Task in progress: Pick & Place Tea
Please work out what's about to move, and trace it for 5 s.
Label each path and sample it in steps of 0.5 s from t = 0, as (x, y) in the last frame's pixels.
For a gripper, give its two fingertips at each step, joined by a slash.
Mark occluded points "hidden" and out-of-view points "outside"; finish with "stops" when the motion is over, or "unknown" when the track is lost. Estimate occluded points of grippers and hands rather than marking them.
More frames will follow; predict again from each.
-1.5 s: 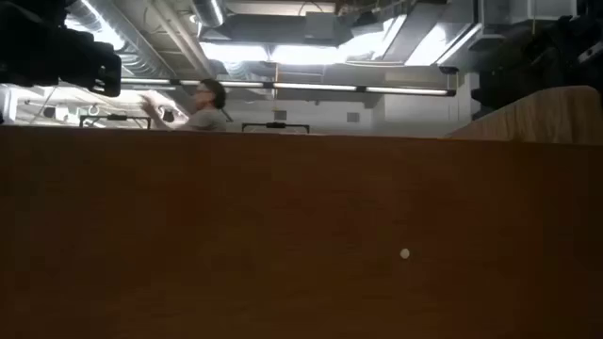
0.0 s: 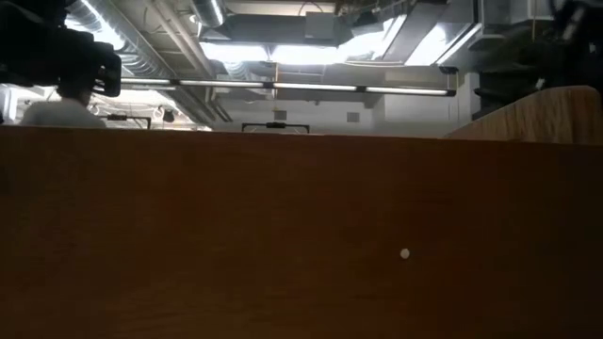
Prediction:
robot's left gripper: (110, 50)/(93, 41) (110, 50)/(92, 41) (145, 63)/(136, 59) (155, 59)/(151, 54) (151, 19)/(147, 5) (166, 30)/(163, 16) (175, 100)/(177, 85) (189, 154)/(191, 144) (195, 222)/(195, 222) (184, 246)/(184, 246) (200, 236)/(201, 236)
robot's right gripper: (482, 73)/(476, 90) (470, 43)/(465, 60) (446, 1)/(443, 17) (366, 13)/(368, 29) (348, 29)/(353, 45) (341, 78)/(349, 93) (323, 108)/(331, 122) (310, 130)/(320, 142) (298, 124)/(309, 138) (278, 178)/(294, 195) (272, 204)/(288, 219)

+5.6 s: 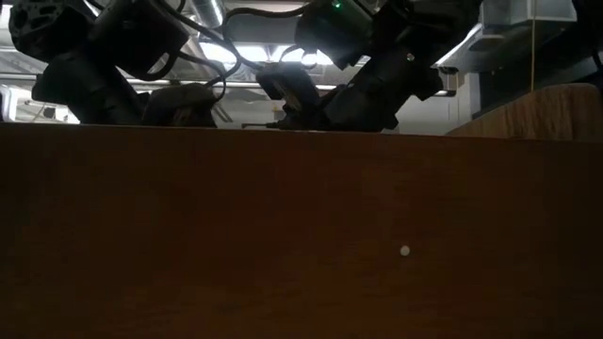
purple blackcurrant tea packet: hidden hidden hidden hidden hidden hidden hidden (193, 109) (195, 96) (205, 78) (224, 15)
robot's left gripper: (213, 228)/(213, 227) (219, 223)/(219, 223) (217, 224)/(218, 223) (212, 228)/(212, 228) (209, 228)/(209, 227) (206, 162)/(206, 162) (198, 131)/(204, 112) (200, 107)/(203, 65) (194, 87)/(194, 74) (203, 76)/(203, 75) (213, 10)/(213, 9)
robot's right gripper: (261, 203)/(276, 218) (264, 206)/(279, 220) (266, 221)/(283, 235) (252, 218)/(267, 232) (260, 225)/(260, 226) (263, 221)/(263, 222) (254, 146)/(254, 147) (230, 102)/(230, 102) (227, 97)/(227, 98) (272, 61)/(278, 77) outside

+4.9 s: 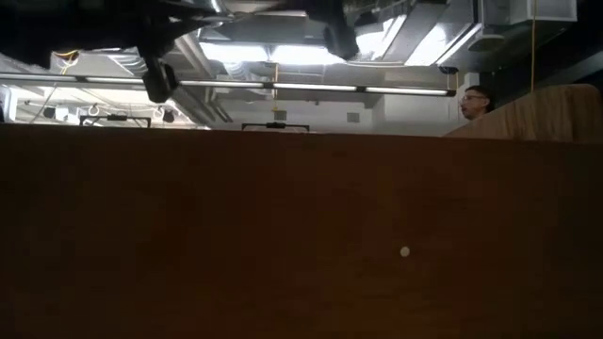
purple blackcurrant tea packet: (224, 15) hidden hidden hidden hidden hidden hidden (353, 2) (368, 85) (367, 139) (365, 155)
robot's left gripper: (215, 15)/(215, 14) outside outside outside outside outside outside (180, 34)/(178, 19) (179, 39)/(177, 24) stops
robot's right gripper: outside/(252, 4) outside outside outside outside outside outside outside (374, 62)/(374, 63) (370, 108)/(369, 110) (372, 94)/(367, 123)

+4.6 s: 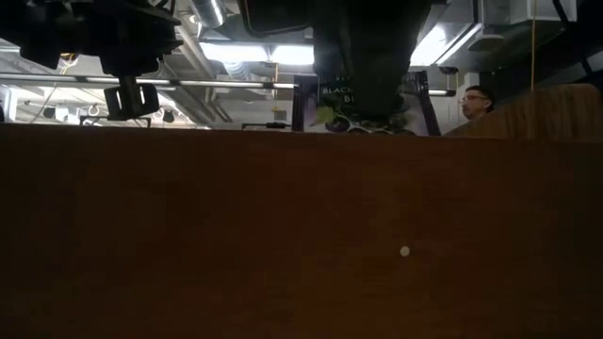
purple blackcurrant tea packet: (367, 144) (365, 156) (363, 169) stops
robot's left gripper: (180, 40)/(178, 25) (180, 40)/(178, 25) (179, 42)/(177, 27) (179, 44)/(177, 29) (182, 88)/(182, 76) (212, 133)/(212, 133) (201, 222)/(201, 222) (204, 223)/(204, 223) (220, 220)/(220, 219) (219, 250)/(219, 250) (224, 249)/(225, 249)
robot's right gripper: (370, 107)/(369, 112) (371, 93)/(367, 125) (306, 23)/(307, 60) outside (347, 41)/(355, 59) (335, 107)/(347, 126) (326, 143)/(341, 161) (326, 157)/(341, 175) (326, 156)/(341, 175) (326, 193)/(343, 209) (306, 216)/(323, 233)

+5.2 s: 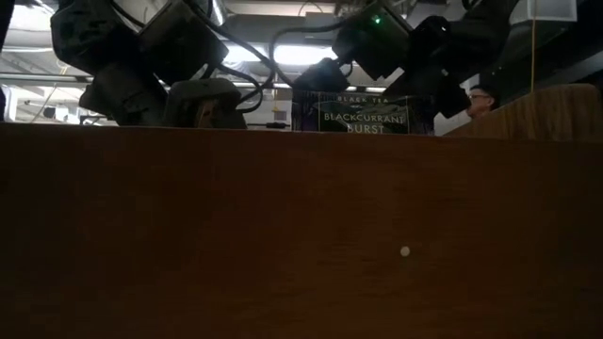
orange and pink tea packet: hidden hidden hidden hidden hidden hidden (220, 111) (215, 105) (210, 99) (211, 67) (211, 35)
robot's left gripper: (222, 251)/(222, 250) (218, 253)/(218, 252) (238, 239)/(239, 239) (253, 224)/(253, 224) (241, 137)/(241, 137) (220, 98)/(220, 98) (232, 85)/(231, 71) (229, 87)/(227, 65) (213, 98)/(212, 89) (208, 89)/(208, 88) (211, 33)/(211, 33)
robot's right gripper: (296, 196)/(311, 215) (316, 212)/(332, 227) (311, 206)/(326, 222) (312, 208)/(320, 217) (314, 207)/(314, 207) (273, 133)/(273, 133) (256, 89)/(256, 89) (251, 85)/(251, 86) (244, 79)/(245, 81) (268, 46)/(273, 56) outside/(253, 22)

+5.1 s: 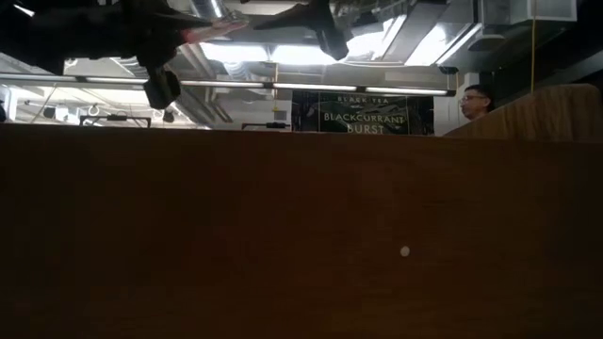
orange and pink tea packet: (211, 28) (214, 25) (218, 21) hidden hidden hidden (185, 121) (186, 120) (188, 119) (194, 121) hidden
robot's left gripper: (211, 27)/(211, 27) (213, 17)/(213, 16) (200, 25)/(197, 16) (181, 90)/(179, 76) (172, 115)/(171, 102) (166, 125)/(166, 112) stops
robot's right gripper: outside/(253, 25) (236, 0)/(242, 15) (244, 9)/(244, 10) outside outside (235, 39)/(235, 39) (226, 69)/(227, 70) (225, 69)/(226, 70) (226, 68)/(227, 70) (231, 69)/(232, 73) (229, 60)/(236, 83)

